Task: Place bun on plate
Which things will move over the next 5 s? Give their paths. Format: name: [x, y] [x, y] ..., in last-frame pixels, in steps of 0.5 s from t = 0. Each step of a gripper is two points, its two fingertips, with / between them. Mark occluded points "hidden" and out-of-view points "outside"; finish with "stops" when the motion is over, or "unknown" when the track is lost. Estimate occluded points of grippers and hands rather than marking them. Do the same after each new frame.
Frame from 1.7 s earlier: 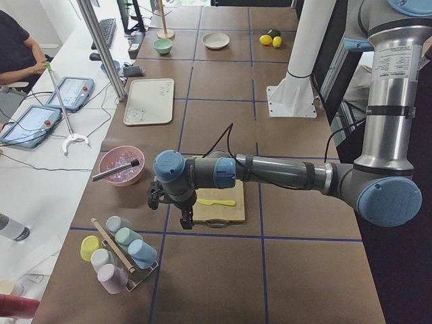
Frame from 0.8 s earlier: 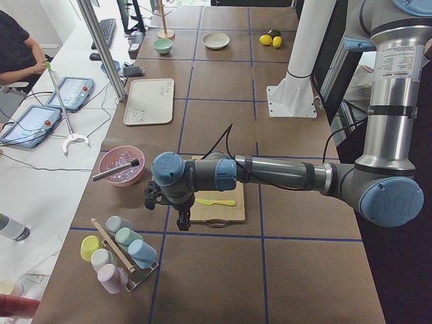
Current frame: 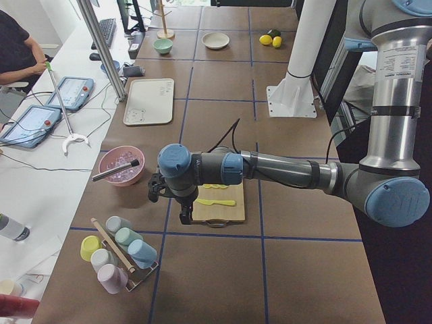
round cream plate: [215, 40] [215, 40] [215, 40] [215, 40] [215, 40] [215, 40] [215, 40] [211, 40] [206, 40] [202, 43] [196, 50]
robot's left gripper: [190, 220]/[193, 196] [191, 221]/[194, 197] [191, 218]/[194, 194] [194, 218]/[197, 194] [194, 218]/[197, 194] [194, 217]/[197, 193] [194, 217]/[197, 193] [193, 216]/[197, 192] [193, 213]/[196, 189] [193, 206]/[198, 182] [197, 206]/[201, 182]
robot's right gripper: [219, 10]/[218, 5] [220, 11]/[218, 6] [217, 20]/[217, 15] [216, 33]/[217, 29] [217, 37]/[218, 33] [217, 38]/[219, 34] [218, 38]/[218, 37] [217, 37]/[217, 37] [210, 36]/[211, 36] [208, 38]/[208, 37] [202, 43]/[203, 43]

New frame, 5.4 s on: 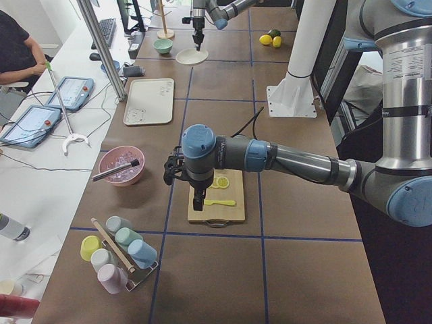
round cream plate: [192, 56] [196, 72] [200, 89] [202, 97] stops
small white bun: hidden hidden hidden hidden hidden [219, 165] [219, 165] [219, 165] [219, 165] [215, 149] [214, 121]
robot's left gripper: [201, 207]/[205, 183] [207, 205]/[211, 181] [207, 204]/[211, 180] [208, 205]/[212, 182] [208, 187]/[211, 167] [212, 170]/[217, 154] [213, 170]/[218, 156] [217, 172]/[221, 158] [218, 170]/[220, 163] [217, 157]/[218, 153] [211, 113]/[211, 109]
robot's right gripper: [199, 56]/[199, 56] [201, 77]/[201, 77] [206, 87]/[206, 87] [208, 90]/[210, 89] [199, 70]/[206, 68] [197, 45]/[203, 43] [200, 36]/[204, 32] stops

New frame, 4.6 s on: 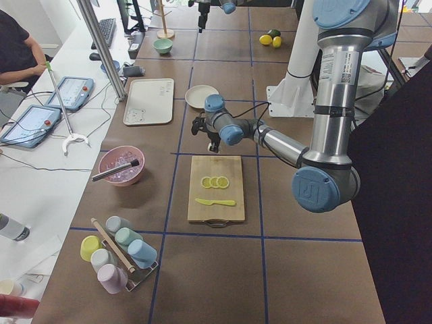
small white bun: [214, 147] [214, 117] [213, 97] [209, 95] stops
robot's left gripper: [216, 152]/[217, 148] [212, 109]/[212, 105] [213, 98]/[213, 95] [209, 99]/[209, 96] [207, 100]/[208, 96] [207, 101]/[208, 95] [207, 102]/[208, 92] [205, 98]/[206, 87] [197, 107]/[201, 95] [184, 149]/[193, 135] [174, 205]/[185, 185]
robot's right gripper: [201, 35]/[204, 32] [201, 36]/[204, 32] [201, 35]/[204, 32] [201, 35]/[205, 32] [201, 35]/[205, 32] [202, 35]/[205, 32] [202, 36]/[205, 32] [202, 36]/[205, 32] [201, 33]/[205, 29] [205, 25]/[208, 22] [215, 17]/[216, 13]

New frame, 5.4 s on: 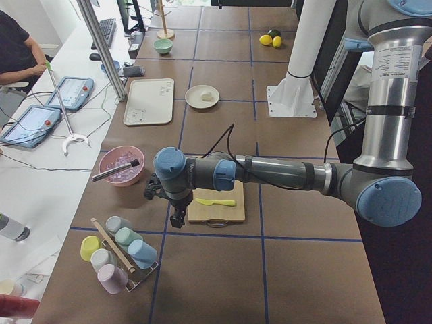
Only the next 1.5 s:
robot's left gripper: [181, 223]/[189, 200] [188, 228]/[195, 205] stops

